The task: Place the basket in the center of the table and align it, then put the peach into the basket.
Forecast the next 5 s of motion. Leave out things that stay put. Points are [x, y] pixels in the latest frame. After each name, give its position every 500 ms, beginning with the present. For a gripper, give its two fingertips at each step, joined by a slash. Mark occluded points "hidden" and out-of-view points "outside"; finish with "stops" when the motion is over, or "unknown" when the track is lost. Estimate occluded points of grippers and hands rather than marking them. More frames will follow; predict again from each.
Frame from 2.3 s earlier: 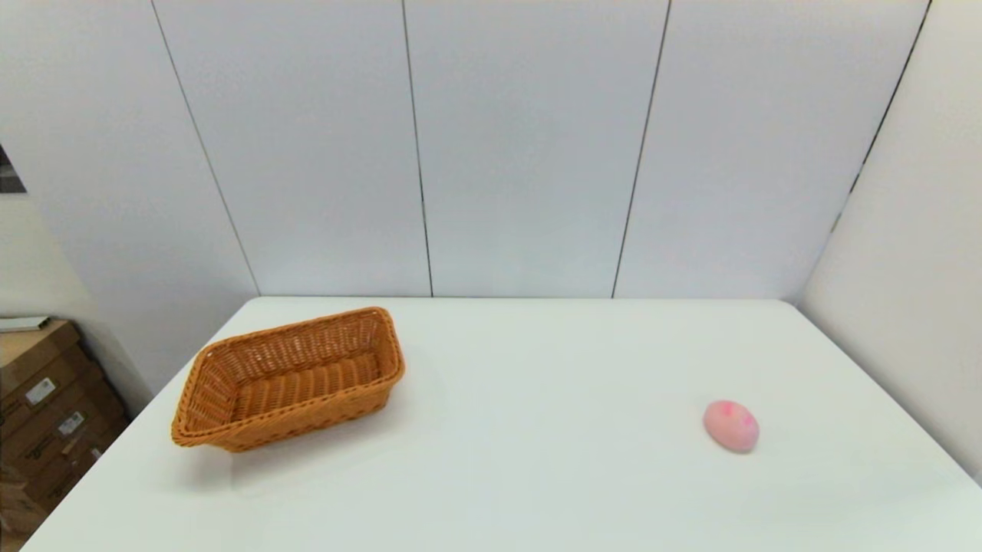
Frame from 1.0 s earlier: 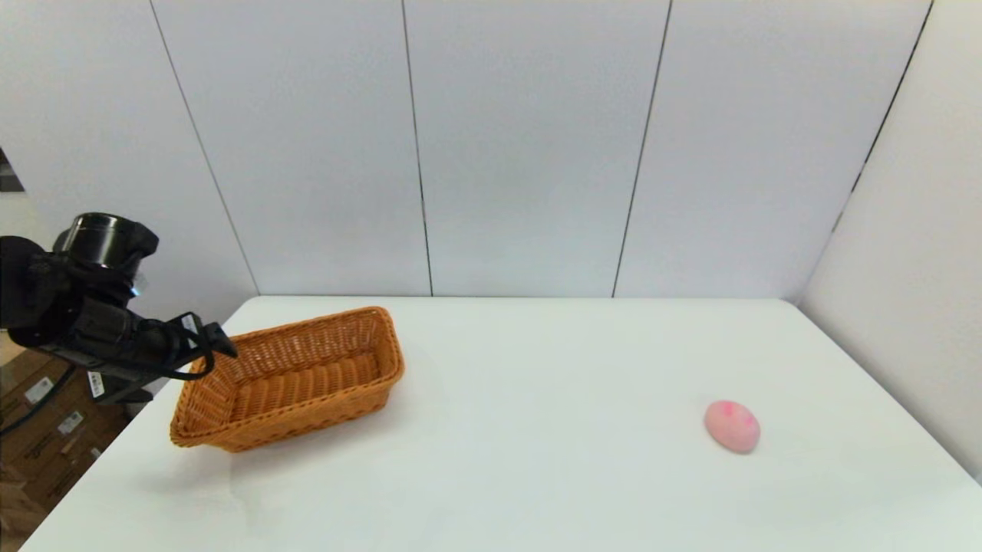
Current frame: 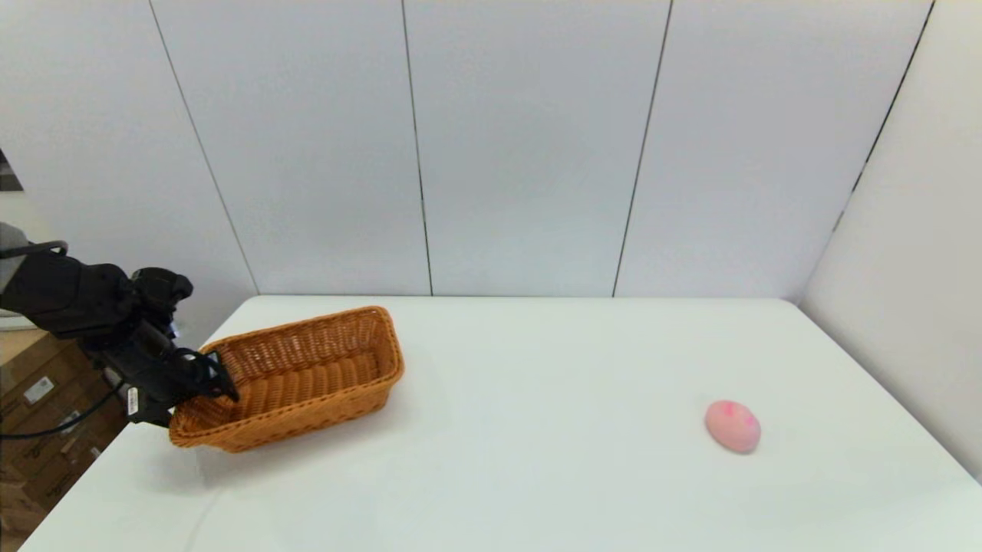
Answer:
brown wicker basket: [289, 379] [308, 371] [327, 363] [351, 357] [432, 372] [509, 388] [524, 406] [539, 423] stops
robot's left gripper: [177, 427]/[234, 399] [211, 411]/[221, 406] [232, 401]/[240, 396] [266, 384]/[274, 379] [349, 388]/[357, 384] [411, 395]/[418, 391] [429, 411]/[437, 409] [434, 423]/[460, 416] [407, 389]/[454, 374] [223, 353]/[298, 338] outside/[114, 460]

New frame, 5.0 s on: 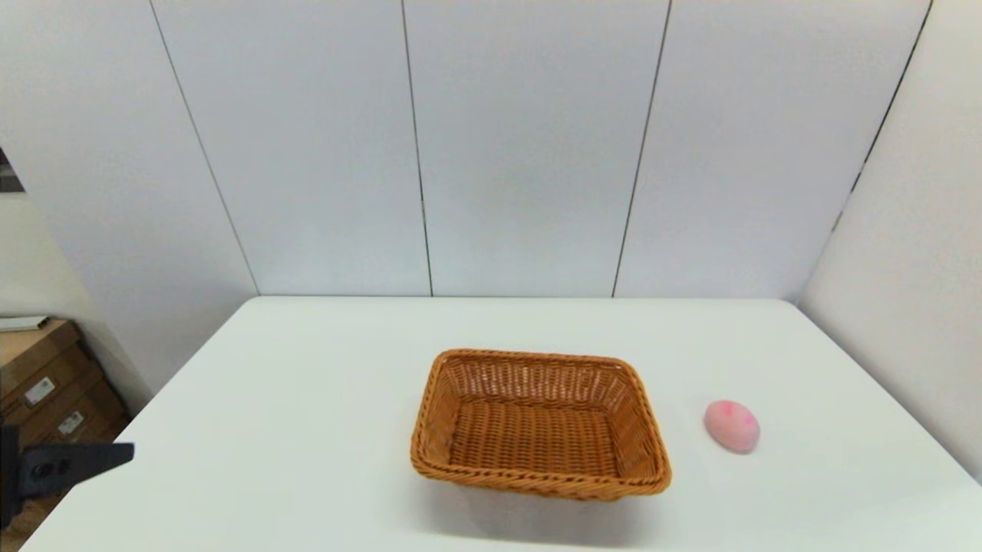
pink peach: [732, 426] [732, 426] [732, 426] [732, 426] [732, 426] [732, 426] [732, 426] [732, 426] [736, 417] [741, 387] [673, 347]
robot's left gripper: outside/[114, 460] outside outside outside outside outside stops
robot's right gripper: outside outside outside outside outside [960, 444]/outside [766, 385]/[851, 395] [700, 413]/[769, 422] [720, 422]/[740, 425] [740, 383]/[744, 384] [664, 339]/[667, 339]

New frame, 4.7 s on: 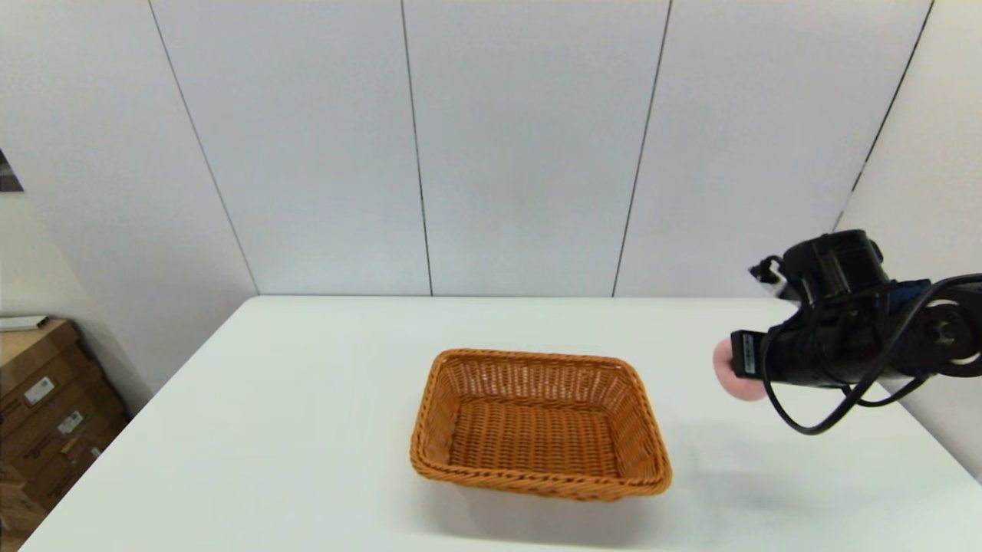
pink peach: [743, 368] [638, 336] [581, 373] [537, 428] [530, 442] stops
robot's right gripper: [729, 364]/[732, 365] [624, 329]/[627, 328] [537, 390]/[547, 387] [518, 406]/[562, 393] [605, 339]/[660, 340] [753, 308]/[816, 321] [792, 309]/[859, 325] [845, 345]/[923, 358] [955, 481]/outside outside outside

